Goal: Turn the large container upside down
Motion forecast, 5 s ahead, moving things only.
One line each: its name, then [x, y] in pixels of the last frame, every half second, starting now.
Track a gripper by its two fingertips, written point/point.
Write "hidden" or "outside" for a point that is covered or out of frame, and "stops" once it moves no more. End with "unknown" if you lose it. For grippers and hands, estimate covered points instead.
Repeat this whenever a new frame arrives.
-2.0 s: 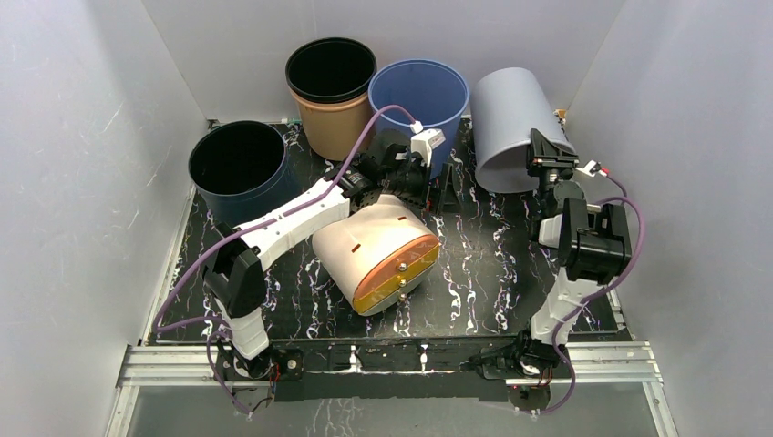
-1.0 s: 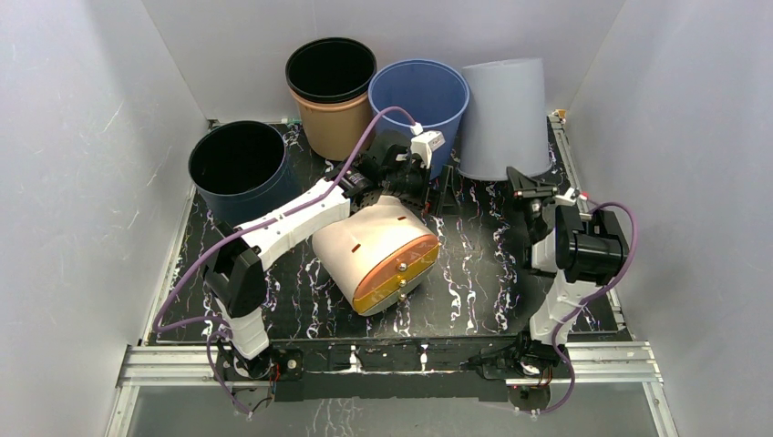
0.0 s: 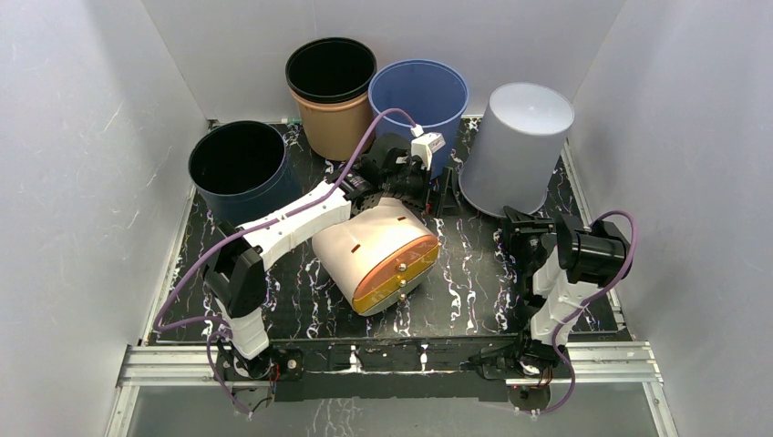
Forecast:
light grey bin: [515, 148] [515, 157] [515, 157] [515, 157] [516, 156] [525, 146] [539, 133] stops
cream drawer box with orange and yellow front: [374, 254] [374, 254] [374, 254] [374, 254] [374, 254] [374, 254] [374, 254] [374, 254] [374, 254] [366, 257] [350, 268]
robot's left gripper: [438, 205]/[462, 214] [437, 205]/[460, 215] [429, 201]/[454, 212] [404, 179]/[434, 192] [374, 167]/[407, 176] [370, 171]/[403, 179] [369, 174]/[402, 182] [372, 174]/[405, 181] [385, 172]/[417, 178] [382, 151]/[417, 155] [372, 130]/[408, 128]
robot's right gripper: [506, 208]/[504, 218] [508, 213]/[501, 232] [509, 190]/[510, 207] [458, 180]/[475, 189] [436, 177]/[461, 181] [445, 144]/[473, 148] [449, 149]/[477, 154] [473, 147]/[501, 154] [434, 186]/[460, 190] [398, 224]/[423, 223] [418, 215]/[449, 216]

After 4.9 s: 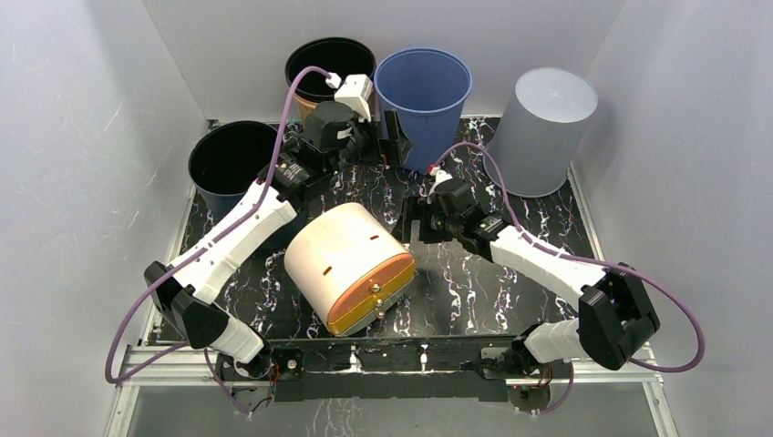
blue footed bucket: [423, 107] [423, 107] [423, 107] [423, 107] [424, 109] [439, 120] [446, 133] [451, 147] [451, 154] stops
robot's left gripper: [374, 140]/[410, 142] [372, 120]/[408, 112] [363, 121]/[393, 103] [376, 117]/[399, 100] [394, 110]/[399, 106] [391, 126]/[393, 125] [394, 140]/[396, 139] [401, 157]/[402, 157] [399, 163]/[401, 162] [398, 169]/[399, 169] [399, 170]/[400, 169]
robot's right gripper: [392, 234]/[419, 233] [453, 184]/[488, 190] [463, 182]/[498, 189] [464, 184]/[499, 190] [465, 183]/[500, 190] [466, 182]/[501, 189] [466, 151]/[502, 158] [462, 129]/[499, 137] [470, 123]/[511, 122] [464, 120]/[502, 128] [449, 126]/[466, 151]

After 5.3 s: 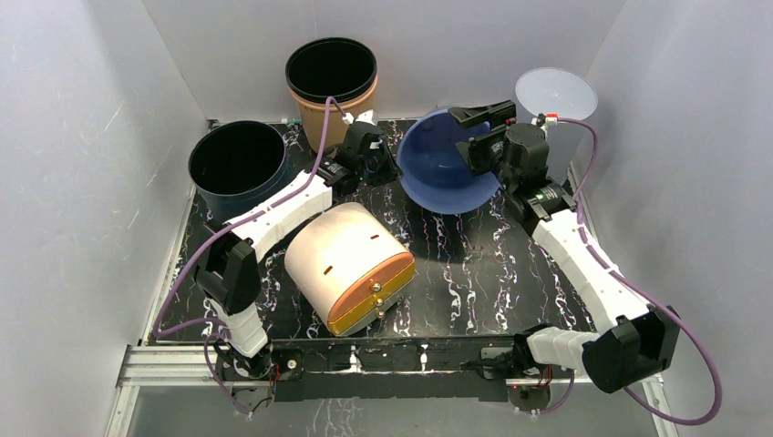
blue footed bucket: [449, 159] [451, 160] [445, 158] [438, 163] [434, 180] [430, 193] [430, 194] [427, 187] [415, 167] [405, 154] [420, 162]
robot's left gripper: [400, 173]/[401, 173] [405, 178]/[407, 178] [407, 191]/[409, 190] [372, 182]/[400, 178] [365, 145]/[399, 144] [360, 152]/[389, 145] [368, 157]/[393, 148] [368, 157]/[392, 148] [353, 121]/[378, 112] [361, 113]/[382, 106] [363, 118]/[383, 111]
robot's right gripper: [451, 110]/[458, 142] [455, 98]/[456, 131] [447, 121]/[448, 130] [441, 146]/[441, 147] [440, 178]/[440, 178] [451, 189]/[456, 196] [451, 188]/[456, 196] [451, 183]/[451, 184] [436, 158]/[435, 158] [446, 172]/[445, 172] [453, 206]/[453, 206]

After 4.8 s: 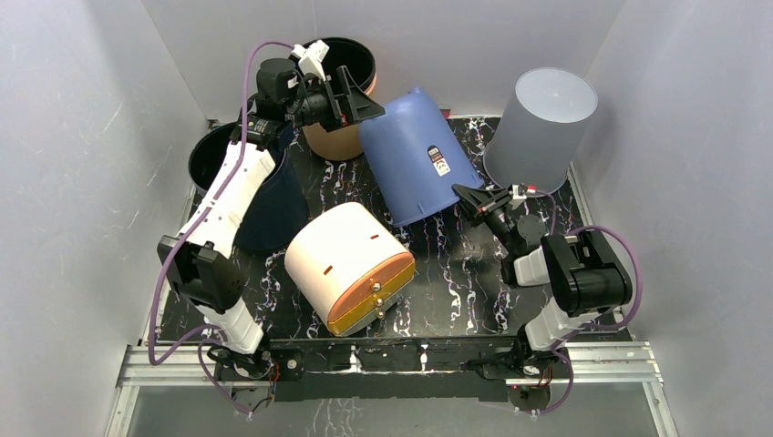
blue footed bucket: [418, 157] [425, 171] [427, 179] [428, 180] [432, 182] [440, 185] [444, 187] [459, 201] [504, 246] [516, 258] [516, 258]
robot's left gripper: [362, 117]/[383, 109] [362, 121]/[382, 113] [363, 124]/[382, 116] [366, 145]/[385, 135] [362, 148]/[383, 139] [363, 144]/[384, 134] [375, 142]/[395, 131] [427, 156]/[449, 150] [483, 201]/[505, 200] [399, 121]/[423, 115] [301, 106]/[334, 95]
robot's right gripper: [451, 188]/[451, 189] [456, 215]/[455, 216] [458, 227]/[455, 238] [459, 224]/[453, 245] [467, 203]/[470, 223] [475, 214]/[488, 237] [511, 192]/[534, 219] [524, 145]/[553, 169] [521, 131]/[555, 150] [478, 130]/[510, 138] [412, 173]/[448, 172]

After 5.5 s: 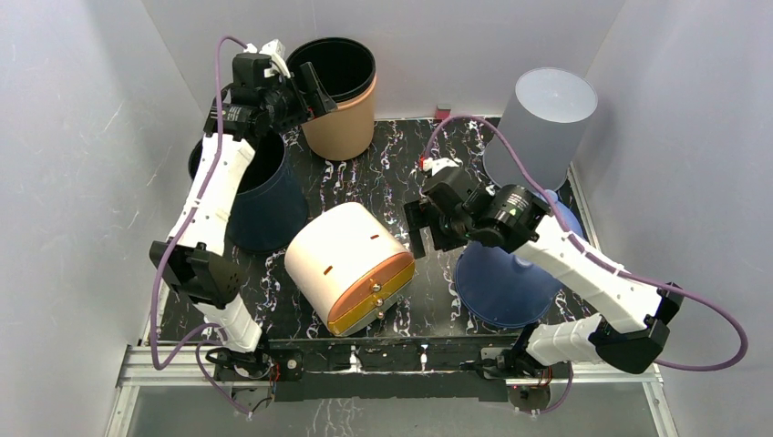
blue footed bucket: [516, 258] [551, 252] [566, 249] stops
large dark navy container: [248, 185] [248, 185] [248, 185] [248, 185] [248, 185] [263, 182] [328, 160] [375, 167] [377, 171] stops
robot's left gripper: [303, 117]/[334, 105] [309, 121]/[339, 109] [312, 125]/[341, 114] [263, 133]/[300, 124] [281, 156]/[288, 155] [304, 144]/[304, 144] [349, 113]/[349, 113] [354, 134]/[354, 134] [340, 143]/[340, 143] [341, 148]/[341, 148] [338, 153]/[338, 153]
robot's right gripper: [413, 248]/[451, 235] [453, 244]/[493, 237] [455, 205]/[494, 206] [396, 193]/[428, 191] [394, 193]/[427, 191] [399, 191]/[433, 190] [413, 179]/[446, 183] [422, 167]/[453, 176] [439, 166]/[461, 178] [428, 166]/[439, 173] [435, 167]/[435, 167]

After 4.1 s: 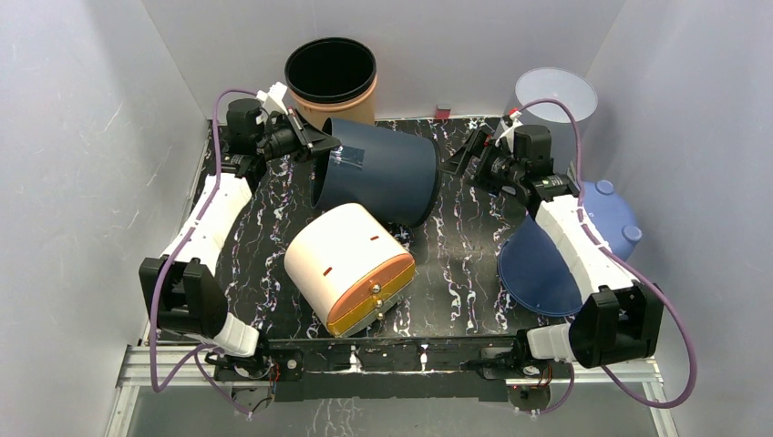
large dark navy container: [377, 171] [379, 173] [381, 174] [387, 174] [432, 168] [435, 171] [438, 171] [442, 167] [441, 154] [437, 112] [437, 112]
robot's left gripper: [340, 142]/[340, 142] [341, 148]/[341, 148] [338, 153]/[338, 153] [331, 167]/[346, 154] [330, 167]/[349, 153] [328, 167]/[347, 152] [324, 167]/[344, 152] [300, 143]/[326, 130] [291, 151]/[318, 138] [287, 126]/[317, 117] [313, 78]/[343, 84]
robot's right gripper: [439, 166]/[463, 178] [430, 166]/[441, 173] [434, 167]/[435, 167] [427, 148]/[428, 148] [438, 125]/[439, 125] [400, 155]/[400, 154] [388, 153]/[416, 133] [408, 219]/[436, 207] [411, 160]/[439, 162] [412, 134]/[440, 138] [429, 152]/[459, 155]

